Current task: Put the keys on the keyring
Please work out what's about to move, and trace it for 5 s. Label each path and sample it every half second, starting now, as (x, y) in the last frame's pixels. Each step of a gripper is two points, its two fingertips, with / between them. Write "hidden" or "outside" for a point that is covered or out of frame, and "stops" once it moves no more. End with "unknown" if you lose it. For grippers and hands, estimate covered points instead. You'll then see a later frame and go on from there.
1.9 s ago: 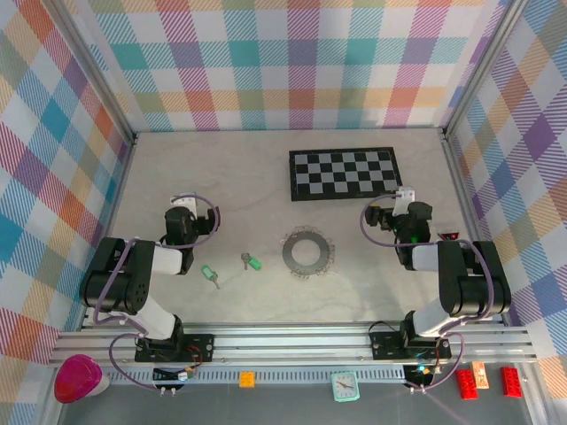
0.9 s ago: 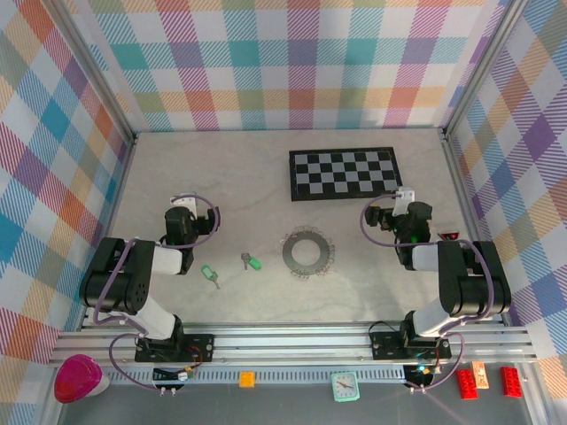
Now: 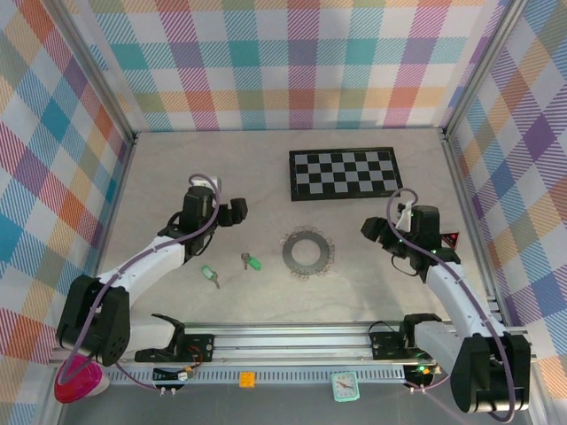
robot's left gripper: (214, 205)/(241, 202) (257, 244)/(275, 244) (281, 271)/(289, 272) (289, 268)/(295, 270) (290, 268)/(296, 269) (289, 266)/(295, 268) (288, 267)/(292, 269) (293, 267)/(296, 268) (291, 266)/(295, 266) stops
robot's right gripper: (363, 226)/(379, 236) (337, 258)/(350, 263) stops

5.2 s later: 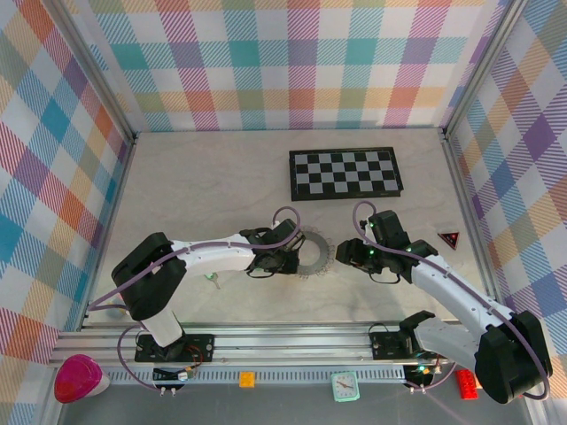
metal disc with keyrings: (307, 252) (307, 252) (307, 252) (305, 250) (300, 245) (294, 240) (293, 236) (296, 245) (300, 258) (305, 259) (305, 262)
robot's left gripper: (288, 264)/(292, 264) (289, 266)/(292, 266) (289, 267)/(292, 267) (289, 262)/(289, 262) (286, 228)/(286, 228) (290, 211)/(290, 211) (290, 217)/(290, 217) (297, 234)/(297, 234) (303, 243)/(303, 243) stops
robot's right gripper: (337, 256)/(348, 261) (337, 256)/(348, 261) (337, 256)/(348, 261) (337, 256)/(348, 261) (338, 240)/(349, 243) (328, 221)/(340, 214) (321, 224)/(329, 207) (316, 235)/(319, 222) (312, 253)/(314, 242) (306, 252)/(307, 244) (305, 251)/(306, 245)

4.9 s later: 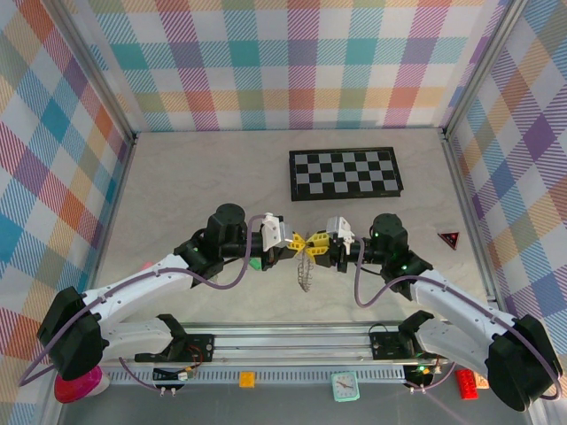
metal disc with keyrings: (306, 262) (304, 263) (302, 265) (300, 266) (303, 261) (302, 260) (300, 262) (300, 265) (297, 267) stops
robot's left gripper: (304, 245)/(304, 245) (302, 238)/(304, 248) (287, 238)/(291, 255) (291, 244)/(292, 259) (293, 256)/(292, 272) (296, 258)/(295, 277) (293, 272)/(291, 285) (292, 246)/(294, 261) (295, 246)/(297, 256) (294, 247)/(295, 258) (294, 253)/(295, 259)
robot's right gripper: (305, 251)/(306, 244) (304, 250)/(304, 249) (306, 251)/(306, 250) (304, 253)/(304, 252) (304, 251)/(304, 250) (304, 249)/(305, 248) (304, 248)/(304, 247) (304, 251)/(304, 251) (301, 255)/(301, 255) stops

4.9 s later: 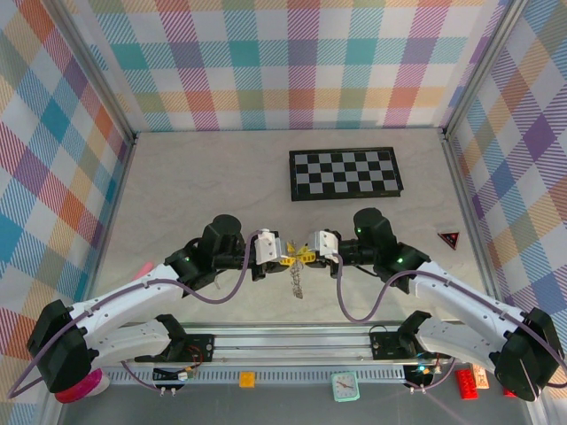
metal disc with keyrings: (295, 269) (295, 267) (294, 274) (294, 274) (292, 270) (291, 268) (289, 265) (276, 257) (247, 238) (222, 224) (214, 224)
robot's left gripper: (294, 253)/(295, 259) (295, 256)/(295, 256) (293, 261)/(293, 261) (293, 261)/(293, 261) (293, 261)/(293, 261) (293, 259)/(293, 263) (292, 261)/(292, 261) (281, 245)/(281, 245) (244, 217)/(244, 217) (208, 208)/(208, 208) (199, 210)/(199, 210)
robot's right gripper: (298, 257)/(298, 257) (298, 261)/(298, 249) (302, 263)/(303, 253) (298, 264)/(298, 258) (296, 261)/(296, 261) (295, 262)/(295, 262) (297, 266)/(298, 252) (307, 255)/(314, 243) (291, 261)/(299, 256) (262, 263)/(270, 261) (255, 266)/(263, 265)

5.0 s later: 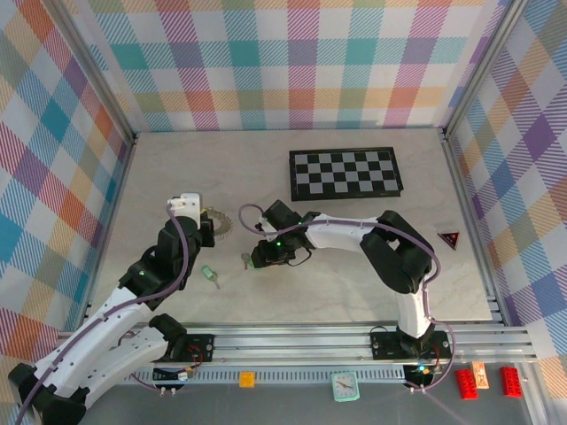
metal disc with keyrings: (214, 224) (214, 224) (215, 223) (208, 220) (184, 224) (178, 225) (180, 222) (199, 221) (235, 230) (251, 231) (253, 228)
key with green tag: (251, 261) (251, 261) (249, 263) (249, 263) (249, 264) (250, 264) hidden hidden hidden (315, 277) (315, 276)
robot's left gripper: (199, 210)/(199, 210) (198, 210)/(198, 210) (199, 210)/(199, 210) (193, 209)/(193, 209) (163, 208)/(164, 208) (158, 209)/(158, 209) (159, 209)/(159, 209) (180, 207)/(180, 207) (227, 214)/(227, 214) (244, 217)/(244, 217) (247, 216)/(247, 216)
robot's right gripper: (255, 266)/(263, 265) (256, 269)/(262, 268) (256, 268)/(257, 268) (255, 270)/(263, 268) (245, 261)/(256, 257) (245, 267)/(255, 263) (252, 266)/(258, 264) (284, 275)/(284, 275) (317, 283)/(323, 281) (317, 273)/(326, 272) (314, 275)/(325, 277)

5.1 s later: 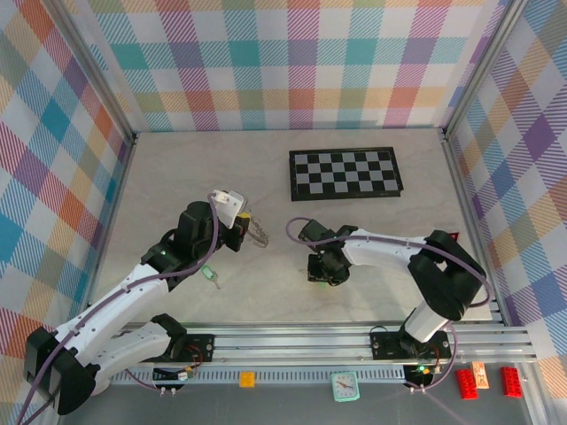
key with green tag: (315, 276) hidden (317, 276) (319, 280) (319, 282) (319, 282) (323, 283) stops
robot's right gripper: (314, 279)/(324, 280) (320, 280)/(324, 280) (318, 285)/(318, 285) (320, 290)/(330, 289) (312, 277)/(324, 274) (311, 276)/(324, 273) (314, 277)/(327, 274) (326, 278)/(338, 276) (318, 279)/(330, 276) (320, 279)/(332, 279) (321, 279)/(334, 279)

